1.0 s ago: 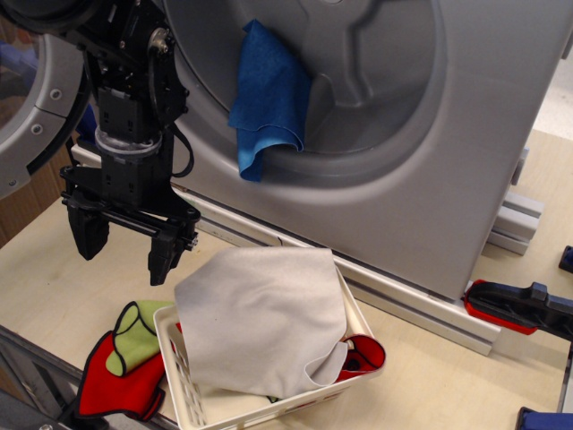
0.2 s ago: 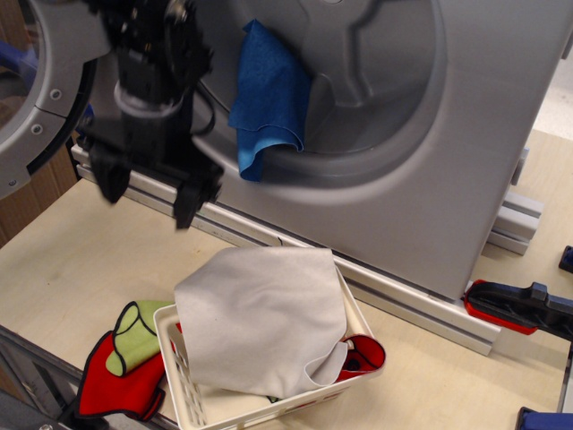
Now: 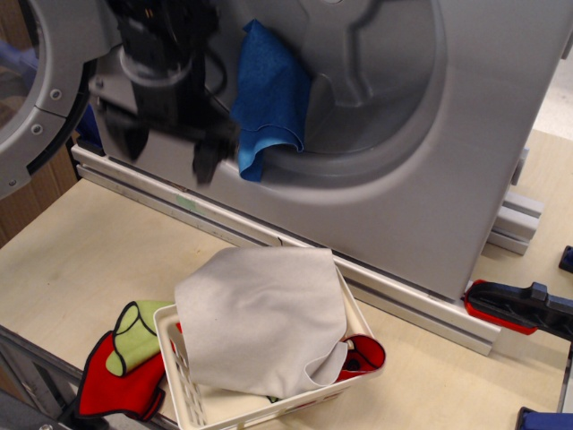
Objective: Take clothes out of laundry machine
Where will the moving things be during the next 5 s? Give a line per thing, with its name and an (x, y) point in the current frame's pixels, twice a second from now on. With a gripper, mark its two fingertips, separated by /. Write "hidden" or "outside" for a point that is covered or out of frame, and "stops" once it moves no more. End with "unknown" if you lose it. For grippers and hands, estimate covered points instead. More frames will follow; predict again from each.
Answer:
blue cloth: (269, 100) (269, 100) (269, 100) (288, 121) (298, 131) (248, 155) (236, 213) (275, 306) (279, 351) (251, 363) (248, 351)
white plastic basket: (267, 348) (267, 348) (267, 348) (267, 348) (267, 348) (267, 348) (267, 348) (267, 348) (267, 350) (251, 359) (247, 361)
light gray cloth: (264, 321) (264, 321) (264, 321) (264, 321) (264, 321) (264, 321) (264, 321) (262, 323) (252, 335) (220, 350) (213, 351)
red cloth with black trim: (358, 357) (358, 357) (358, 357) (358, 357) (358, 357) (358, 357) (358, 357) (357, 358) (351, 363) (332, 374) (334, 374)
black robot gripper: (133, 160)/(203, 184) (195, 98)/(262, 114) (228, 69)/(291, 78) (249, 99)/(309, 114) (278, 110)/(317, 122) (237, 118)/(263, 127) (232, 164)/(251, 171) (273, 261)/(293, 268) (279, 337)/(296, 347) (232, 343)/(264, 356) (196, 287)/(269, 313)

